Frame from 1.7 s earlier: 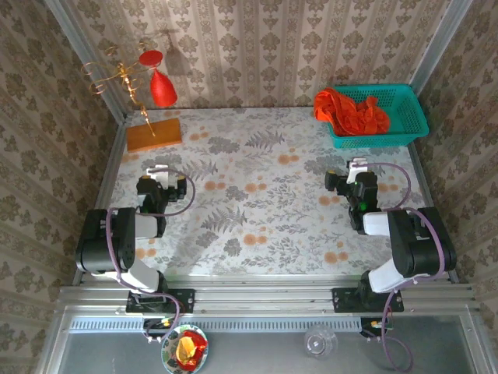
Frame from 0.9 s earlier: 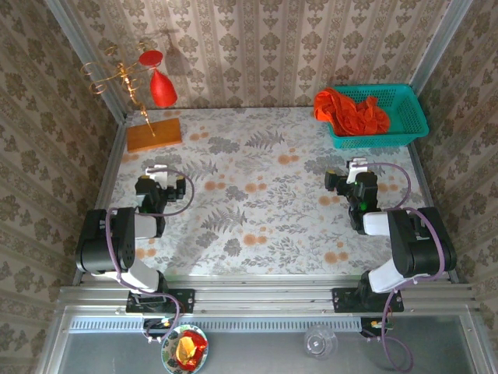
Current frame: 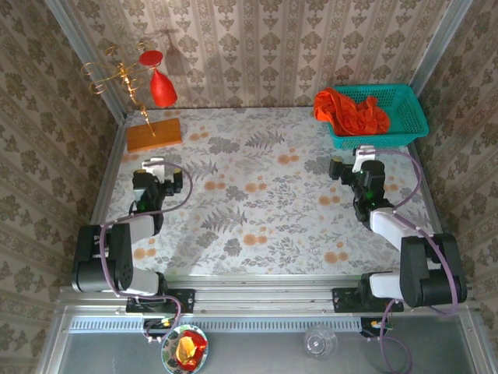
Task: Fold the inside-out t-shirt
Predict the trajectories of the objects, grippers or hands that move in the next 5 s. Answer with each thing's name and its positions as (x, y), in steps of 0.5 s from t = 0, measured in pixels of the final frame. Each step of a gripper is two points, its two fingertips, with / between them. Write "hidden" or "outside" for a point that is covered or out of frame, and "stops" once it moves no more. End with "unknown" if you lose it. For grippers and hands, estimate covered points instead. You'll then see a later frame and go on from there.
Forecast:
orange t-shirt: (351, 114) (351, 114) (351, 114) (352, 114) (350, 112) (333, 119) (307, 133) (278, 157) (272, 168) (271, 176) (271, 175)
robot's left gripper: (148, 170)/(175, 171) (150, 157)/(178, 155) (156, 163)/(184, 163) (156, 171)/(184, 173) (155, 169)/(184, 172) (158, 168)/(186, 172) (163, 167)/(191, 172) (163, 167)/(191, 173) (180, 174)/(206, 182) (207, 211)/(224, 212) (192, 205)/(208, 201)
robot's right gripper: (337, 160)/(365, 161) (336, 137)/(356, 140) (318, 121)/(336, 121) (324, 109)/(328, 109) (337, 89)/(338, 89) (335, 75)/(336, 75) (303, 61)/(304, 61) (295, 59)/(296, 59) (283, 115)/(295, 113) (256, 206)/(264, 202) (226, 239)/(238, 230)

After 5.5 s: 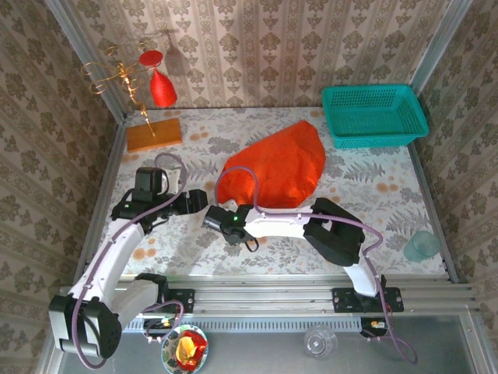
orange t-shirt: (272, 174) (274, 169) (279, 172) (283, 176) (287, 180) (294, 181) (296, 174) (287, 162) (272, 140) (266, 100) (263, 159)
robot's left gripper: (190, 201)/(207, 199) (202, 189)/(217, 193) (255, 178)/(266, 198) (267, 175)/(278, 197) (257, 178)/(265, 189) (250, 183)/(258, 190) (242, 181)/(244, 182) (212, 115)/(213, 116) (204, 92)/(205, 93) (204, 60)/(205, 61) (221, 173)/(222, 174)
robot's right gripper: (238, 232)/(245, 229) (248, 218)/(249, 218) (287, 184)/(288, 184) (292, 179)/(293, 179) (312, 160)/(312, 160) (333, 154)/(334, 154) (352, 149)/(353, 149) (397, 131)/(398, 131) (372, 97)/(373, 97) (350, 100)/(351, 100) (315, 201)/(324, 202)

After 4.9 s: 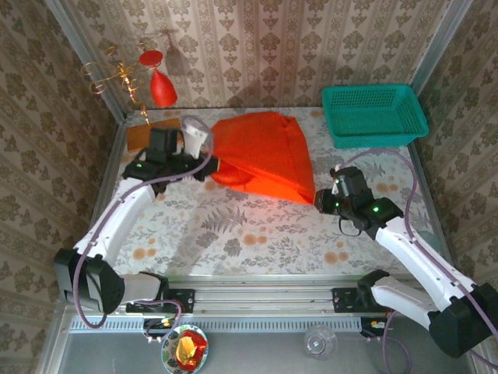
orange t-shirt: (264, 156) (260, 176) (257, 182) (255, 184) (254, 187) (258, 188) (268, 189) (268, 187) (266, 187) (263, 187) (258, 188)
robot's left gripper: (219, 161)/(220, 161) (226, 179)/(227, 180) (223, 180)/(224, 181) (230, 205)/(238, 213) (255, 197)/(265, 212) (265, 203)/(265, 203) (250, 166)/(250, 167) (254, 172)/(254, 172) (259, 181)/(259, 182) (268, 193)/(268, 193) (264, 195)/(264, 196)
robot's right gripper: (318, 197)/(323, 197) (267, 201)/(283, 191) (242, 202)/(253, 192) (269, 185)/(270, 184) (268, 185)/(269, 184) (274, 181)/(274, 180) (299, 183)/(309, 183) (265, 222)/(267, 221) (260, 203)/(260, 203) (242, 171)/(254, 170) (244, 181)/(269, 179)

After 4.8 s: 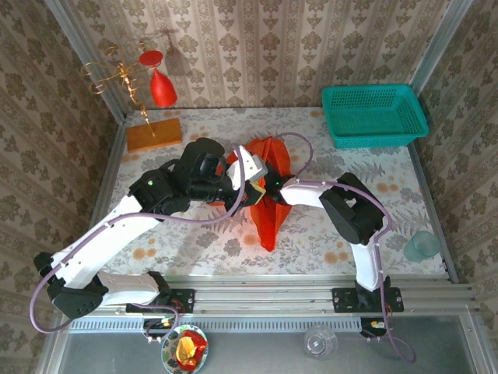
orange t-shirt: (261, 187) (254, 188) (252, 197) (272, 202) (271, 201) (262, 192) (263, 161) (278, 197) (281, 207) stops
robot's left gripper: (263, 193)/(264, 193) (261, 196)/(261, 197) (228, 159)/(229, 159) (224, 177)/(224, 177) (183, 186)/(184, 186) (184, 170)/(184, 170) (171, 121)/(172, 121) (196, 187)/(207, 186) (270, 190)/(278, 204) (274, 206)/(276, 213) (275, 180)/(276, 181)
robot's right gripper: (247, 176)/(265, 176) (238, 177)/(262, 174) (269, 205)/(270, 205) (271, 174)/(272, 173) (320, 166)/(321, 166) (331, 195)/(331, 195) (347, 145)/(347, 145) (327, 203)/(343, 207) (310, 216)/(325, 221) (294, 226)/(310, 234) (311, 221)/(324, 231)

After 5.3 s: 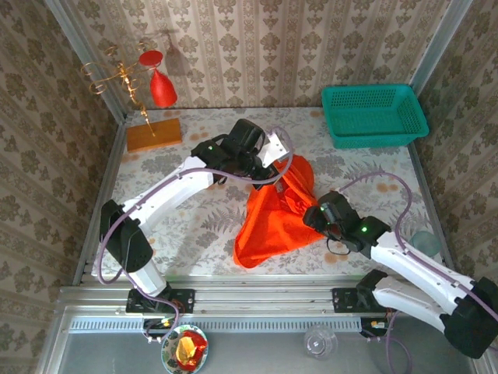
orange t-shirt: (279, 214) (279, 217) (274, 213) (270, 188) (263, 186) (263, 211) (264, 217) (263, 220) (261, 223) (259, 225) (256, 224)
robot's left gripper: (279, 176)/(279, 176) (280, 173)/(281, 174) (271, 167)/(272, 168) (235, 147)/(235, 147) (172, 145)/(173, 145) (195, 196)/(204, 193) (217, 192)/(230, 198) (243, 196)/(252, 206) (248, 209)/(253, 222) (249, 202)/(249, 202) (243, 175)/(243, 175)
robot's right gripper: (309, 216)/(321, 222) (285, 197)/(302, 202) (289, 202)/(293, 203) (302, 177)/(303, 177) (365, 168)/(366, 168) (342, 208)/(355, 212) (284, 213)/(300, 213) (265, 229)/(275, 226) (269, 239)/(269, 239) (278, 242)/(278, 242) (276, 247)/(283, 246)

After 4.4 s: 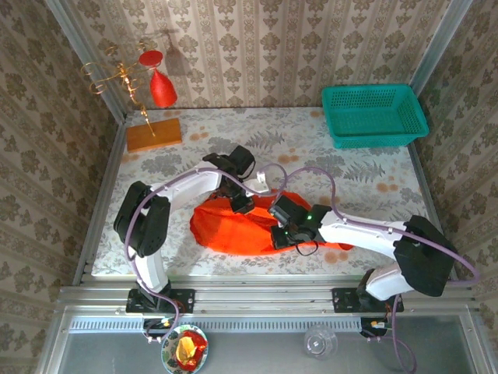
orange t-shirt: (260, 225) (256, 224) (254, 224) (254, 223) (256, 223) (261, 223) (266, 223) (267, 212) (268, 200) (268, 189) (253, 144)
robot's left gripper: (249, 209)/(249, 210) (243, 172)/(243, 172) (244, 177)/(244, 177) (244, 176)/(244, 177) (239, 173)/(239, 173) (220, 172)/(226, 174) (198, 209)/(211, 210) (201, 251)/(213, 247) (213, 247)/(214, 246) (184, 150)/(185, 150) (180, 118)/(180, 117)
robot's right gripper: (276, 240)/(277, 240) (280, 252)/(282, 252) (253, 214)/(264, 215) (248, 208)/(255, 210) (252, 196)/(253, 196) (315, 187)/(315, 187) (340, 212)/(341, 213) (340, 213)/(340, 214) (336, 210)/(337, 210) (337, 156)/(337, 156) (393, 67)/(394, 67)

